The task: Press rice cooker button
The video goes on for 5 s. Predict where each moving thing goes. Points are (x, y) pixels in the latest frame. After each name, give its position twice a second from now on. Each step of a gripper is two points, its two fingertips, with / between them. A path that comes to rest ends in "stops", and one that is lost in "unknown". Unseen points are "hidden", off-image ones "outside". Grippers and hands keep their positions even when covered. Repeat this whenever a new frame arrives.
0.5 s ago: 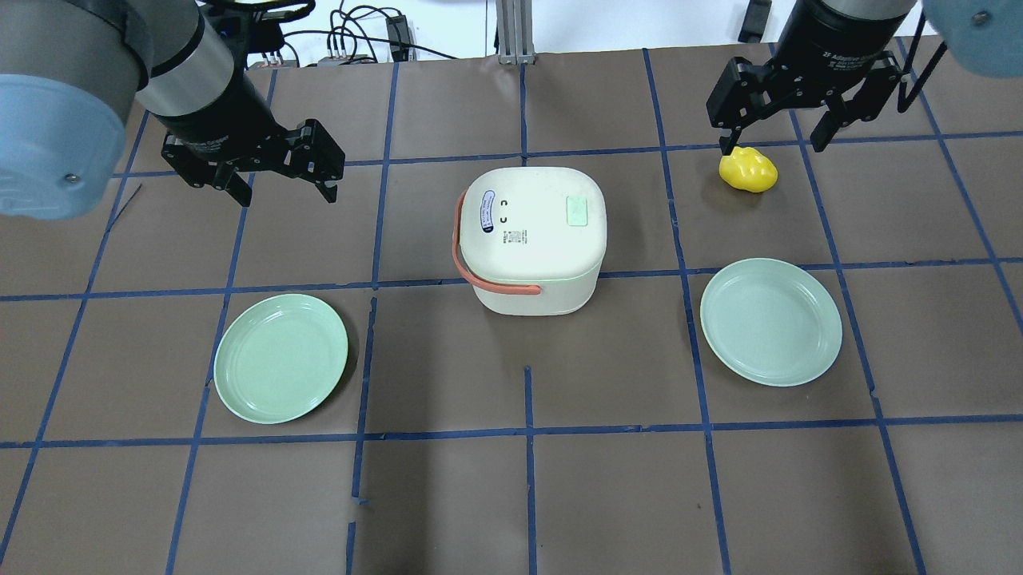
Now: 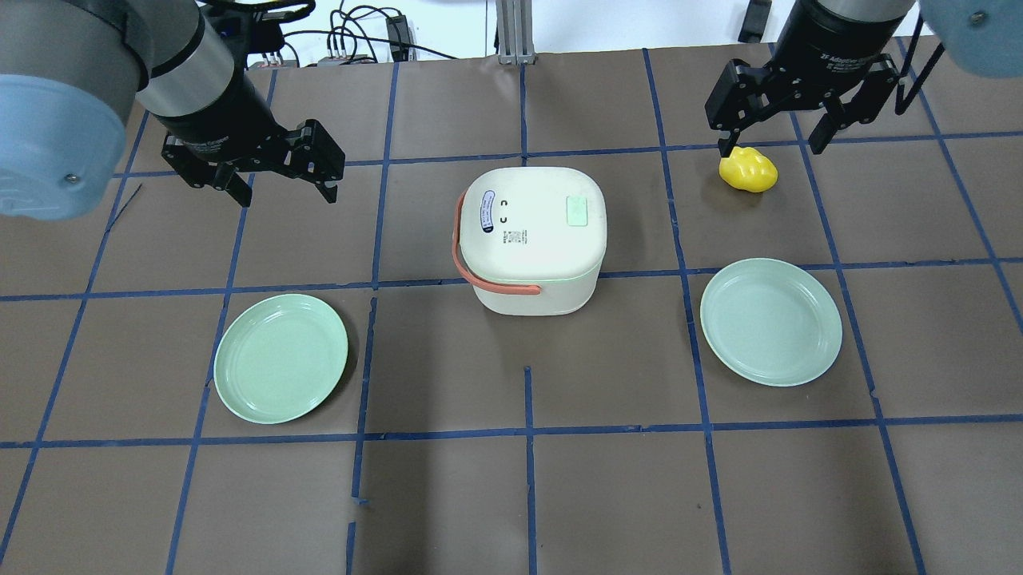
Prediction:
robot's right gripper: (726, 150)/(810, 147) (727, 149)/(810, 146) (725, 135)/(811, 132) (653, 142)/(735, 138) (584, 171)/(640, 167) (588, 188)/(596, 188) (583, 186)/(584, 186) (582, 194)/(582, 194) stops

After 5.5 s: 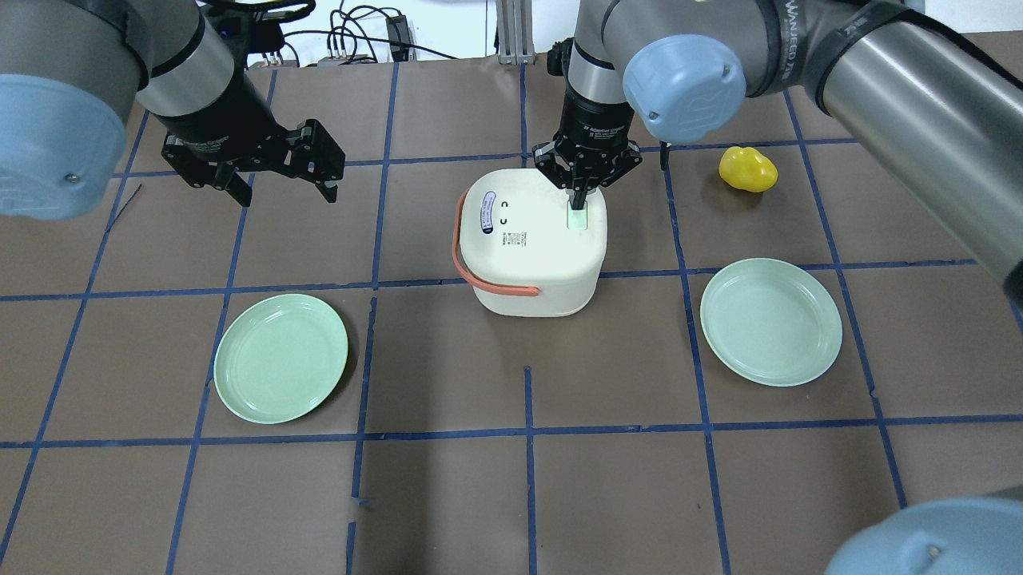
white rice cooker lid: (532, 225) (534, 225) (532, 223) (486, 195) (460, 179) stops
robot's right gripper: (577, 204)/(578, 204) (577, 207)/(577, 207) (579, 204)/(579, 204) (574, 125)/(598, 124) (646, 58)/(727, 53) (749, 105)/(830, 100) (774, 130)/(862, 122) (773, 141)/(865, 134) (774, 143)/(866, 136) (752, 152)/(842, 143) (746, 155)/(836, 146)

